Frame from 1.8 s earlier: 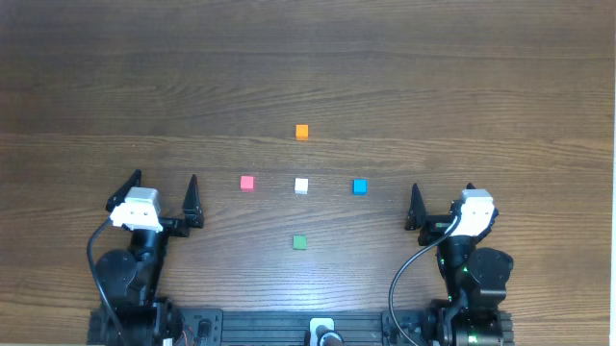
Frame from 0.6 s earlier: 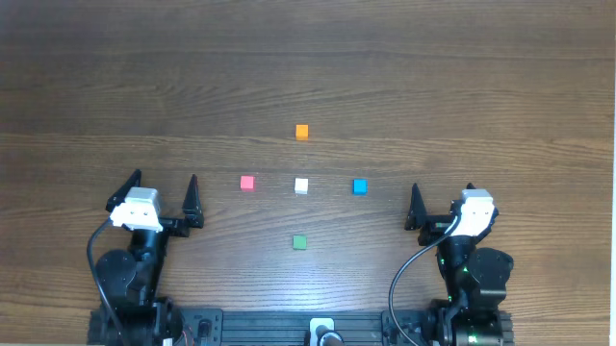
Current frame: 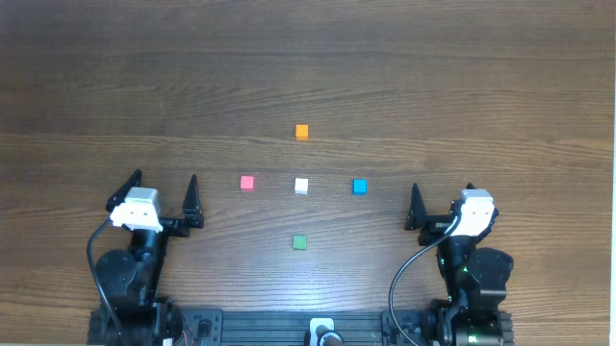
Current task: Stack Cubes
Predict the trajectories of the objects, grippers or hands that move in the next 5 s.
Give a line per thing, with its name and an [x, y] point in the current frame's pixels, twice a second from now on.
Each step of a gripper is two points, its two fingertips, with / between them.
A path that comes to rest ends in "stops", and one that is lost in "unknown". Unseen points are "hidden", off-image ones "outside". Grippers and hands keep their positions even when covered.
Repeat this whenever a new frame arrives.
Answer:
robot's left gripper: [142, 172]/[193, 177] [145, 171]/[195, 175] [184, 137]/[231, 139] [232, 165]/[275, 163] [234, 173]/[272, 170] [234, 178]/[270, 179] [238, 183]/[265, 185] [245, 183]/[256, 183] [245, 187]/[254, 187] [294, 162]/[304, 162] [301, 182]/[310, 182]

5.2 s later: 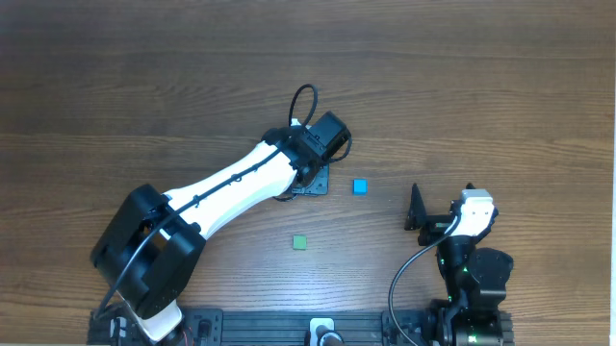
robot's left gripper: [301, 182]/[310, 183] [301, 181]/[310, 181] [299, 182]/[308, 182] [299, 181]/[308, 182] [298, 180]/[309, 180] [293, 180]/[314, 180] [299, 130]/[326, 128] [290, 133]/[313, 131] [295, 133]/[313, 132] [301, 135]/[313, 135] [302, 135]/[311, 135]

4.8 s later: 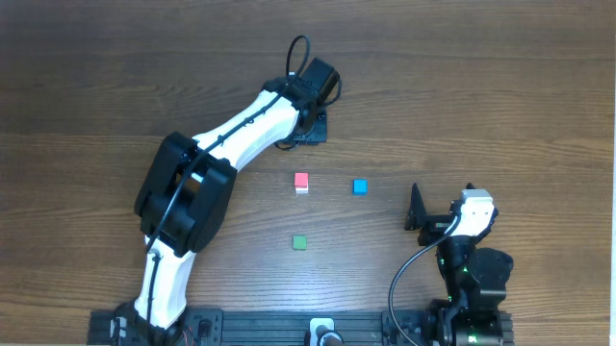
robot's left gripper: [302, 135]/[311, 135] [298, 139]/[306, 139] [303, 154]/[312, 154] [303, 173]/[313, 173] [300, 178]/[310, 178] [299, 178]/[308, 178] [298, 180]/[308, 180] [280, 179]/[324, 177] [219, 109]/[262, 91] [121, 91]/[166, 66] [106, 151]/[159, 145]

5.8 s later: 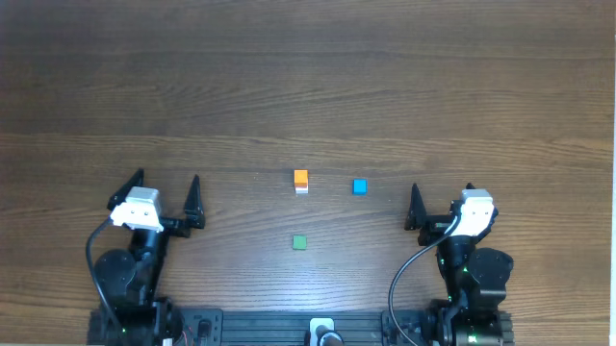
robot's right gripper: [415, 187]/[464, 186] [415, 187]/[464, 186] [415, 187]/[464, 186] [412, 181]/[460, 177] [396, 188]/[437, 168] [372, 204]/[410, 191] [291, 232]/[337, 220] [275, 241]/[323, 237] [272, 240]/[317, 238] [278, 234]/[322, 234] [283, 239]/[321, 239]

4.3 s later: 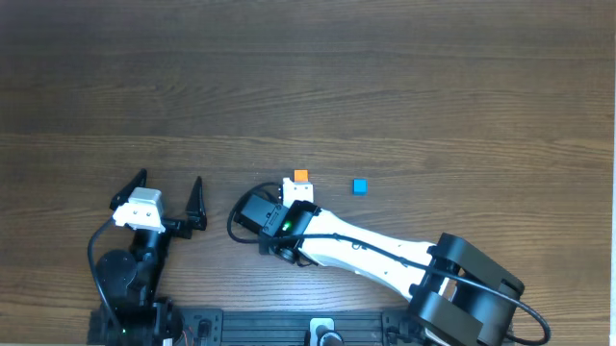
robot's right gripper: [274, 236]/[318, 234] [282, 237]/[324, 237] [284, 241]/[317, 241] [290, 242]/[310, 242] [295, 242]/[305, 242] [300, 243]/[307, 243] [304, 205]/[312, 205] [299, 178]/[307, 178] [296, 176]/[303, 176] stops

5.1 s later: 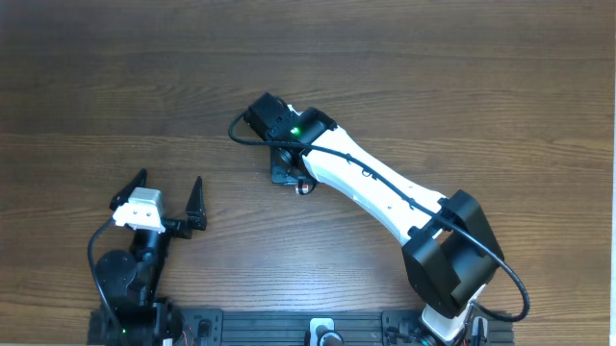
robot's right gripper: [296, 173]/[303, 173] [296, 174]/[303, 174] [295, 173]/[303, 173] [295, 173]/[304, 173] [287, 174]/[312, 173] [286, 161]/[335, 159] [337, 168]/[385, 173] [346, 185]/[386, 188] [347, 190]/[379, 190] [345, 190]/[369, 188] [349, 191]/[364, 190]

